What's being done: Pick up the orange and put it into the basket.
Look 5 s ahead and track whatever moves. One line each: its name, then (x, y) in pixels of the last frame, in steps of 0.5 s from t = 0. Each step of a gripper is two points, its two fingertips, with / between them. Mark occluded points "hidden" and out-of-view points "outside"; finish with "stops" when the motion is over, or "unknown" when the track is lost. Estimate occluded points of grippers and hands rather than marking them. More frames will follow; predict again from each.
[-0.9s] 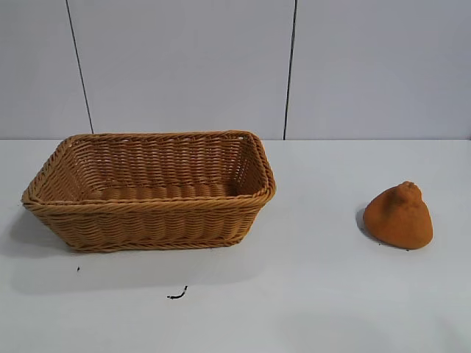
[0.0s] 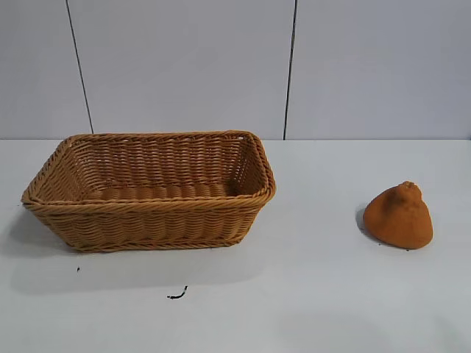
orange: (399, 218) (399, 218) (399, 218) (399, 218) (399, 218) (401, 193) (398, 135) (345, 77) (256, 93) (219, 139) (183, 185)
black robot gripper: outside outside (409, 74)/(470, 83) (384, 133)/(455, 143) (371, 197)/(440, 205) (381, 196)/(431, 192) (388, 138)/(422, 124) (335, 81)/(370, 67) (243, 93)/(283, 79) (198, 132)/(252, 124) (153, 172)/(220, 168)

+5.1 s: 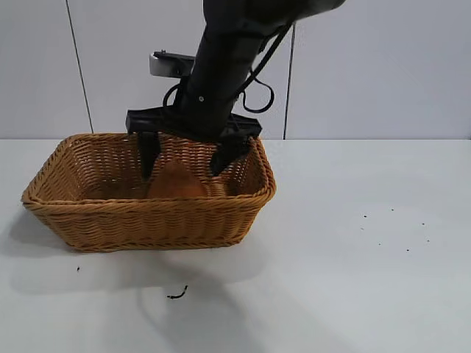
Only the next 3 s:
black robot gripper: (146, 178)/(215, 175) (219, 148)/(288, 147) (291, 117)/(361, 119) (364, 87)/(434, 92) outside outside outside

